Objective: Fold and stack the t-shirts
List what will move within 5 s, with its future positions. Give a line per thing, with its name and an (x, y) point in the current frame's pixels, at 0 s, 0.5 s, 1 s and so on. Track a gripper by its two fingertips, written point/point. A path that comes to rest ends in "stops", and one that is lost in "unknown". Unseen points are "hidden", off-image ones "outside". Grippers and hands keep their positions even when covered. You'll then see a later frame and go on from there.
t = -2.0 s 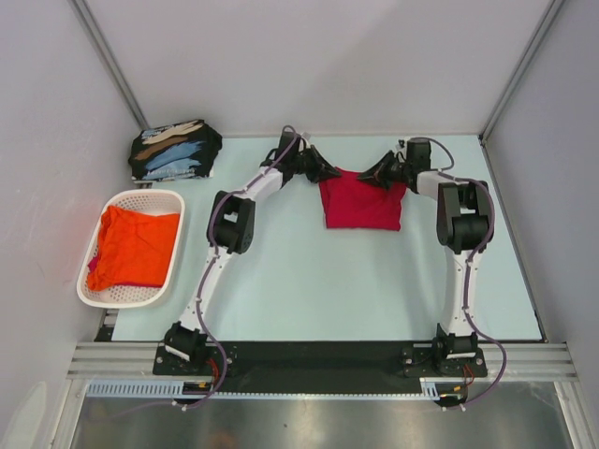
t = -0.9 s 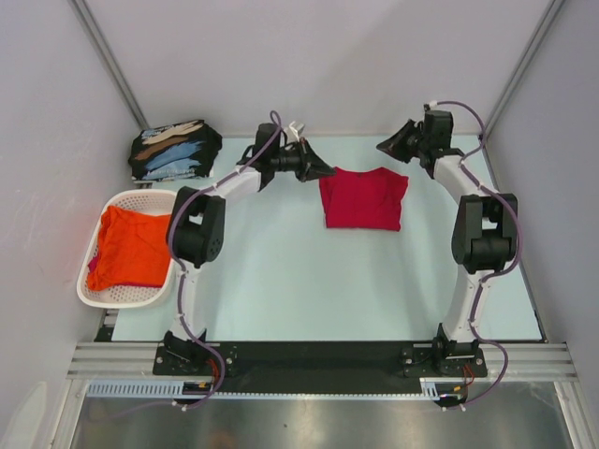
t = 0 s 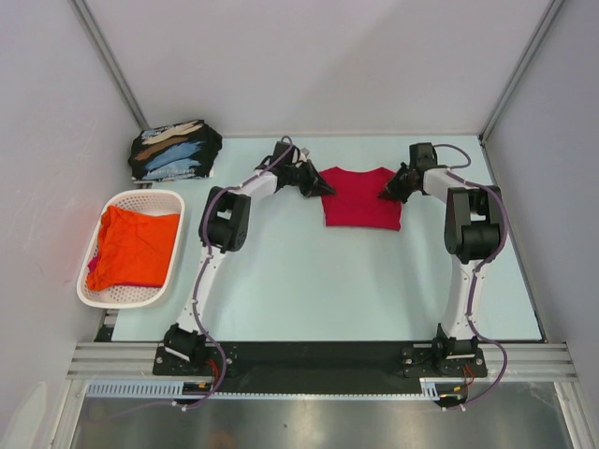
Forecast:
robot's left gripper: (335, 192)/(335, 192) (304, 194)/(311, 189) (241, 172)/(267, 162) (280, 206)/(304, 199) (316, 209)/(341, 204) (329, 201)/(354, 195) (287, 182)/(311, 172) (204, 121)/(233, 106) (203, 208)/(231, 202) (220, 208)/(246, 196) (222, 165)/(250, 168)
robot's right gripper: (381, 196)/(381, 196) (417, 189)/(417, 189) (457, 171)/(472, 177) (424, 206)/(448, 226) (429, 198)/(453, 218) (442, 192)/(466, 212) (414, 176)/(435, 195) (319, 166)/(338, 177) (355, 166)/(372, 181) (359, 167)/(376, 181) (366, 172)/(383, 186)

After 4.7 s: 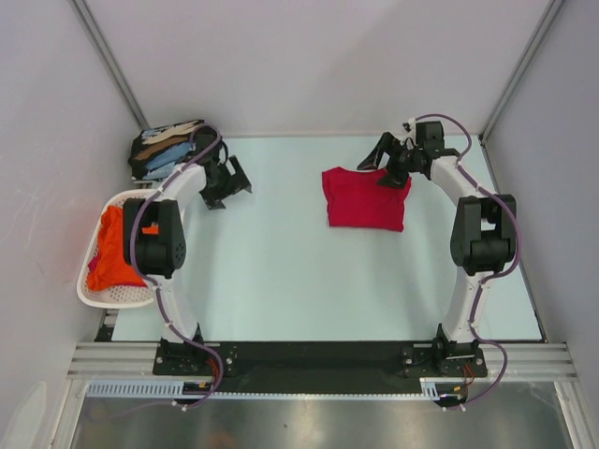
black printed t-shirt: (174, 152) (174, 152) (174, 152) (174, 152) (174, 152) (174, 152) (174, 152) (174, 152) (171, 152) (179, 155) (190, 159)
robot's left gripper: (226, 206)/(250, 191) (223, 178)/(247, 188) (204, 185)/(220, 201) (194, 169)/(210, 183) (188, 175)/(188, 175) (178, 163)/(199, 174) (204, 162)/(224, 174) (211, 150)/(230, 164) (184, 152)/(203, 166) (183, 162)/(189, 165) (185, 169)/(188, 170)
robot's right gripper: (360, 168)/(377, 182) (366, 173)/(384, 188) (368, 181)/(386, 194) (366, 178)/(383, 190) (357, 181)/(376, 192) (349, 172)/(370, 182) (348, 175)/(370, 185) (346, 159)/(369, 168) (339, 153)/(362, 163) (332, 149)/(355, 160) (330, 149)/(353, 160)

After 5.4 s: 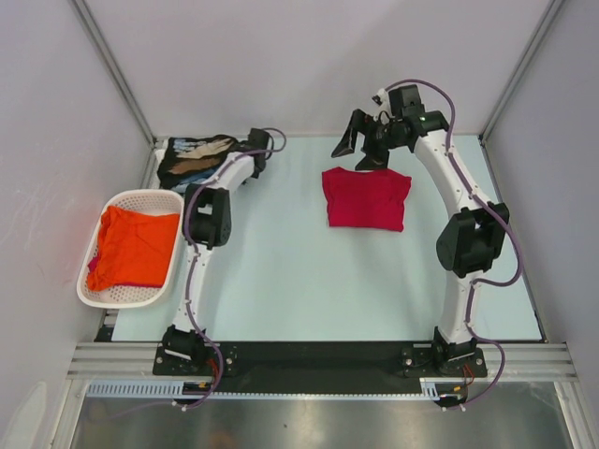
black printed t-shirt: (200, 163) (244, 176) (259, 188) (265, 196) (268, 199) (268, 199) (268, 199) (268, 199) (269, 199) (268, 196) (264, 191)
robot's left gripper: (221, 178)/(225, 180) (265, 193)/(269, 195) (281, 204)/(305, 218) (303, 211)/(331, 216) (294, 175)/(325, 177) (209, 205)/(237, 193) (228, 242)/(252, 228) (233, 230)/(256, 216) (248, 215)/(248, 214) (248, 204)/(248, 204) (247, 174)/(247, 174)
robot's right gripper: (334, 155)/(356, 167) (355, 161)/(374, 175) (374, 165)/(391, 180) (397, 181)/(418, 198) (397, 194)/(418, 212) (359, 207)/(377, 223) (318, 201)/(336, 214) (311, 202)/(328, 213) (305, 196)/(319, 207) (302, 202)/(302, 202) (300, 186)/(300, 186)

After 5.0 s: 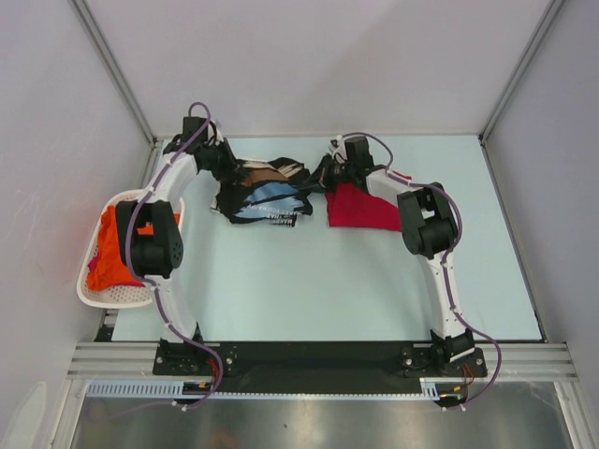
robot's left gripper: (247, 176)/(247, 176) (244, 173)/(246, 172) (232, 196)/(254, 180) (224, 211)/(246, 194) (223, 227)/(245, 209) (243, 195)/(243, 195) (235, 162)/(235, 162) (228, 194)/(246, 185) (208, 180)/(236, 166) (308, 195)/(331, 187) (328, 194)/(350, 186)
robot's right gripper: (301, 189)/(301, 189) (300, 174)/(300, 174) (303, 187)/(321, 199) (316, 169)/(335, 180) (318, 171)/(336, 182) (330, 175)/(348, 187) (335, 179)/(353, 192) (336, 181)/(354, 193) (354, 169)/(375, 180) (390, 193)/(411, 208) (389, 196)/(410, 211)

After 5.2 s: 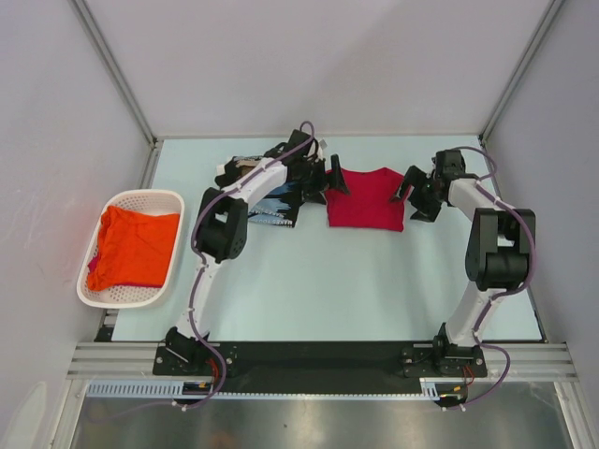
red t-shirt: (365, 198) (365, 198) (363, 190) (359, 174) (343, 160) (290, 154) (268, 149) (264, 183) (262, 189) (261, 177) (260, 153)
robot's left gripper: (327, 203)/(350, 194) (326, 209)/(349, 200) (347, 210)/(347, 210) (349, 197)/(349, 197) (319, 142)/(319, 142) (264, 152)/(264, 152) (242, 133)/(242, 133) (241, 178)/(241, 178) (235, 193)/(235, 193) (235, 178)/(235, 178) (234, 137)/(234, 137)
robot's right gripper: (391, 201)/(412, 216) (387, 195)/(407, 210) (374, 198)/(374, 198) (381, 187)/(382, 187) (365, 153)/(366, 153) (311, 160)/(312, 160) (292, 142)/(293, 142) (291, 177)/(291, 177) (285, 198)/(285, 199) (284, 188)/(285, 188) (286, 141)/(287, 141)

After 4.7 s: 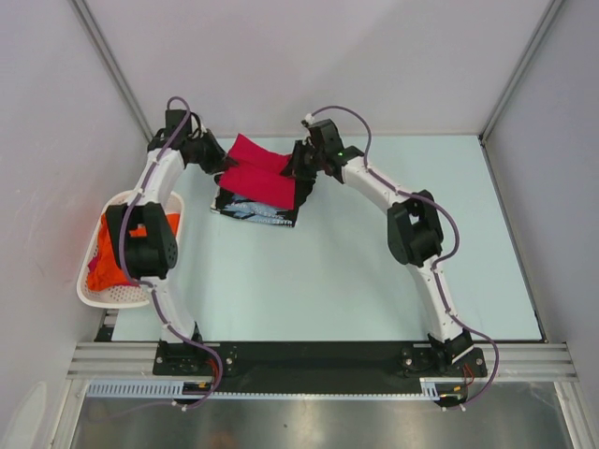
red t-shirt: (260, 173) (260, 141) (263, 177) (262, 181) (264, 187) stops
robot's left gripper: (235, 164)/(235, 164) (234, 136)/(234, 136) (240, 177)/(240, 177) (234, 179)/(234, 179) (205, 173)/(226, 155) (264, 169)/(264, 169) (279, 169)/(279, 169) (264, 166)/(264, 166) (242, 159)/(242, 159) (235, 120)/(235, 120) (266, 190)/(266, 190)
robot's right gripper: (285, 176)/(285, 176) (286, 141)/(286, 141) (289, 181)/(289, 181) (283, 185)/(287, 185) (300, 176)/(327, 177) (331, 164)/(331, 164) (331, 169)/(331, 169) (350, 166)/(350, 166) (352, 179)/(352, 179) (337, 190)/(337, 190) (336, 189)/(336, 189)

